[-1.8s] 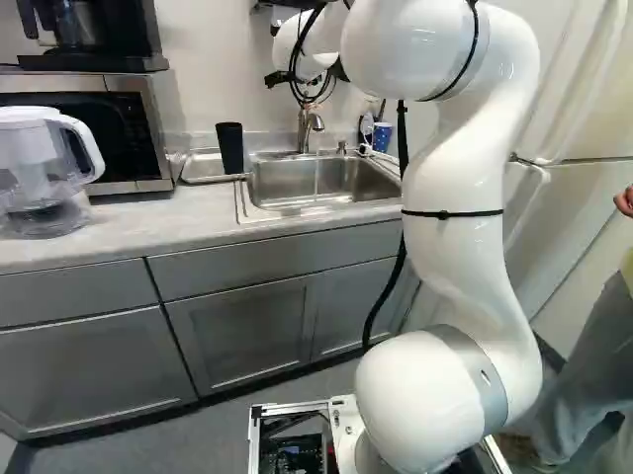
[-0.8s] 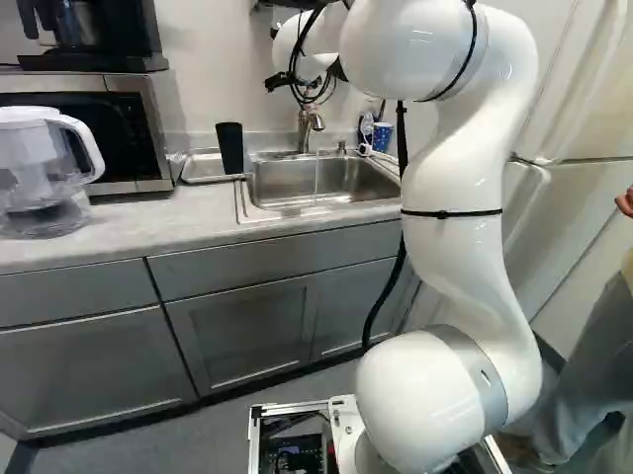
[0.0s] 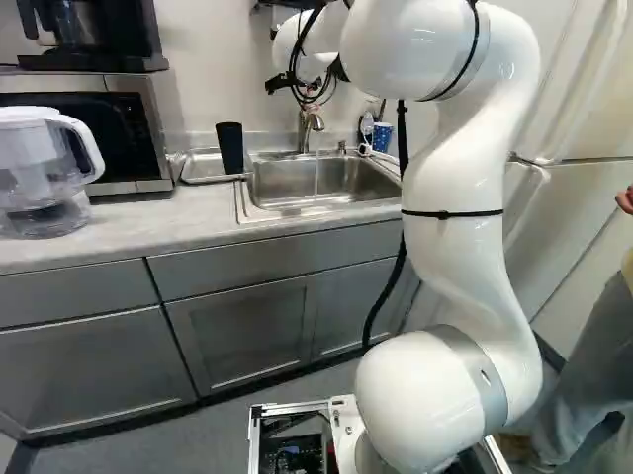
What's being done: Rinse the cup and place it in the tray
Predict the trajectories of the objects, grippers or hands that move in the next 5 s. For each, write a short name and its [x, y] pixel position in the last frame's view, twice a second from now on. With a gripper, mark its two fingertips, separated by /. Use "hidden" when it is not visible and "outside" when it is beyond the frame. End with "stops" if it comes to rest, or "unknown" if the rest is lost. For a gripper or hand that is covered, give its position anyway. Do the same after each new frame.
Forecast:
black gripper with red tips: [271, 93]/[314, 86] [271, 96]/[315, 89] [271, 98]/[315, 91] [267, 95]/[311, 90] [264, 93]/[308, 88] [263, 97]/[308, 93] [263, 107]/[309, 103] [276, 121]/[323, 119] [292, 133]/[337, 132] [297, 138]/[342, 139] [297, 138]/[342, 139]

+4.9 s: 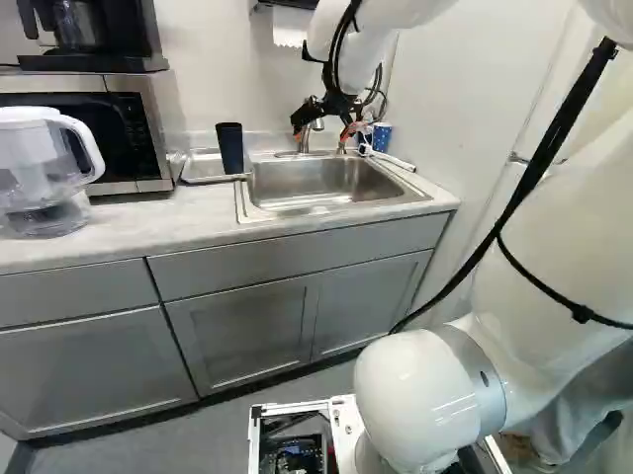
metal faucet handle: [305, 101] [305, 101] [308, 101] [319, 101] [327, 100] stops

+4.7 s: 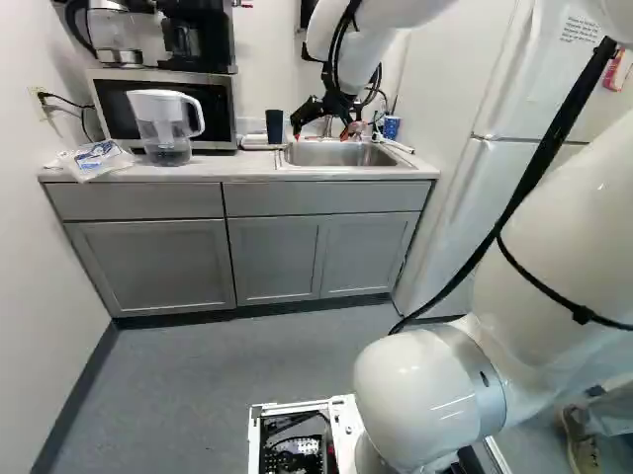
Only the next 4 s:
black gripper with red tips: [297, 139]/[342, 139] [297, 141]/[343, 142] [300, 147]/[346, 147] [305, 158]/[351, 157] [310, 172]/[357, 171] [315, 187]/[363, 186] [320, 203]/[369, 202] [324, 215]/[373, 214] [327, 225]/[377, 225]

